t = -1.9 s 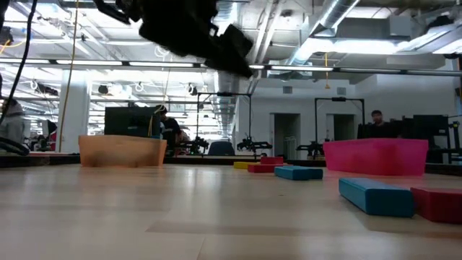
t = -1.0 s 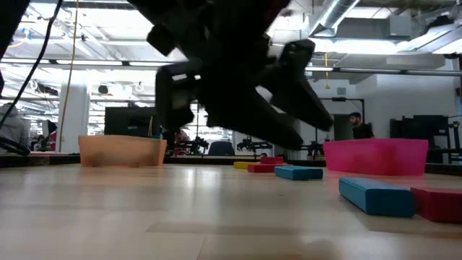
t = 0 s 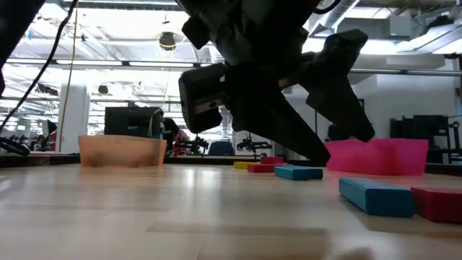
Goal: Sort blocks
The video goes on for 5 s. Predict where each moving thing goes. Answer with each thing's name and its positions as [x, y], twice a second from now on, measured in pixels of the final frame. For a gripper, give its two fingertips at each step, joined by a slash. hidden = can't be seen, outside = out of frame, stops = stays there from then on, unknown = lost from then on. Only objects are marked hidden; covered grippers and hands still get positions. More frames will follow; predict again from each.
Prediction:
blue block: [375, 196] [375, 196] [374, 196] [374, 196] [374, 196] [371, 197] [115, 188] [110, 187] [122, 186] [133, 186] [151, 158]
robot's left gripper: [375, 132]/[334, 154] [367, 168]/[323, 186] [335, 190]/[290, 202] [282, 191]/[249, 197] [218, 201]/[192, 200] [205, 156]/[187, 151] [175, 134]/[151, 126] [134, 160]/[92, 158] [139, 195]/[91, 199] [127, 197]/[104, 199] [144, 164]/[128, 166]
robot's right gripper: outside outside outside [449, 67]/[419, 80] [423, 182]/[389, 171] [378, 204]/[352, 192] [258, 166]/[255, 161] [311, 163]/[294, 159] [338, 171]/[317, 165] [339, 172]/[318, 166] [358, 71]/[341, 79]

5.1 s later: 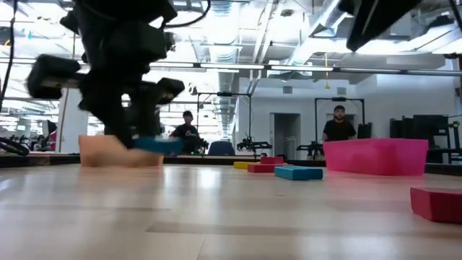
blue block: [157, 145] [172, 101] [144, 118] [136, 126] [132, 130] hidden hidden hidden hidden hidden hidden
robot's left gripper: [150, 148]/[135, 150] [162, 100]/[158, 103] [126, 115]/[127, 117] [115, 126]/[116, 129] [115, 126]/[116, 129] [116, 123]/[118, 129] [138, 96]/[141, 98] [162, 65]/[159, 61] [172, 40]/[162, 32] [171, 42]/[155, 32] [193, 51]/[181, 43]
robot's right gripper: [368, 39]/[351, 52] [455, 38]/[429, 49] outside outside outside outside outside outside/[439, 4] outside outside outside

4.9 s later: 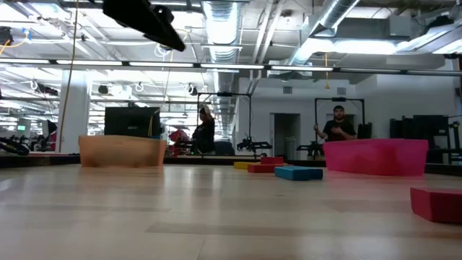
robot's left gripper: [184, 48]/[169, 39] [192, 101]/[178, 97] [208, 101]/[200, 101] [216, 71]/[209, 69] [199, 77]/[192, 75] [200, 78]/[192, 75] [202, 76]/[194, 74] [204, 72]/[194, 67] [203, 76]/[191, 71] [203, 78]/[191, 72] [208, 66]/[196, 57]
robot's right gripper: outside outside/[358, 4] [380, 30]/[377, 39] [373, 17]/[371, 26] [373, 43]/[373, 50] [370, 45]/[371, 52] [369, 44]/[370, 51] [340, 59]/[343, 64] [321, 61]/[327, 68] [307, 77]/[315, 83] [306, 77]/[313, 83]

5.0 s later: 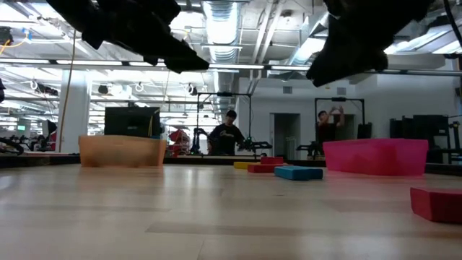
robot's left gripper: [208, 66]/[196, 57] [207, 64]/[194, 55] [205, 70]/[191, 61] [202, 74]/[188, 65] [213, 49]/[200, 40] outside outside outside [197, 1]/outside [188, 27]/[167, 14] [198, 84]/[180, 76]
robot's right gripper: [306, 77]/[313, 83] [298, 93]/[307, 99] [288, 128]/[298, 131] [293, 145]/[304, 145] [291, 139]/[302, 140] [278, 11]/[283, 24] [289, 28]/[295, 38] [278, 81]/[285, 84] [269, 167]/[276, 161] [231, 62]/[237, 72] [289, 54]/[292, 63]

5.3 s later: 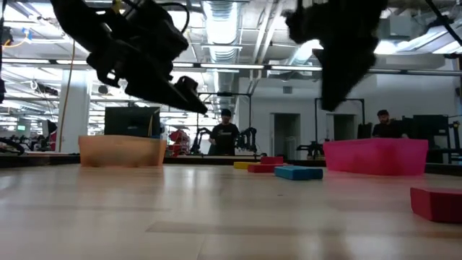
blue block: [304, 173] [304, 173] [304, 173] [302, 172] [302, 172] [305, 172] [296, 142] [263, 66] [238, 27] [222, 2] [220, 1]
robot's left gripper: [207, 112]/[188, 107] [214, 103]/[194, 96] [211, 99]/[187, 91] [210, 100]/[186, 93] [210, 101]/[185, 94] [209, 101]/[185, 95] [217, 103]/[201, 101] [219, 75]/[207, 64] [218, 10]/outside [227, 17]/outside [232, 13]/outside
robot's right gripper: [327, 109]/[333, 109] [315, 139]/[327, 140] [288, 153]/[302, 154] [274, 167]/[291, 167] [280, 151]/[296, 150] [280, 176]/[299, 174] [278, 160]/[288, 160] [243, 56]/[250, 62] outside outside outside

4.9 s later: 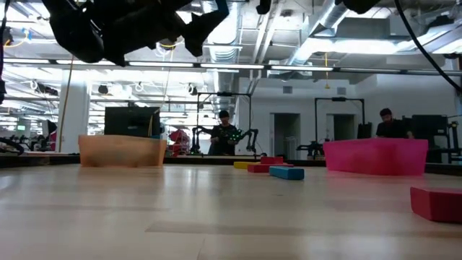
blue block: [220, 1] [219, 1] [218, 12] [210, 38] [187, 82] [165, 116] hidden hidden hidden hidden hidden
red block: [272, 161] [272, 161] [272, 161] [272, 161] [272, 161] [272, 161] [272, 161] [272, 161] [274, 161] [267, 161] [259, 160]
robot's left gripper: [228, 10]/outside [237, 5]/outside [236, 21]/[231, 12] [221, 69]/[216, 63] [189, 109]/[189, 109] [141, 138]/[145, 139] [130, 143]/[134, 143] [127, 143]/[134, 145] [141, 137]/[146, 138] [155, 132]/[158, 132] [173, 106]/[174, 103]
robot's right gripper: outside outside outside [228, 16]/[234, 22] [244, 49]/[249, 54] [278, 88]/[282, 89] [289, 116]/[292, 112] [266, 116]/[266, 115] [267, 154]/[264, 151] [269, 165]/[267, 164] [274, 174]/[271, 173]

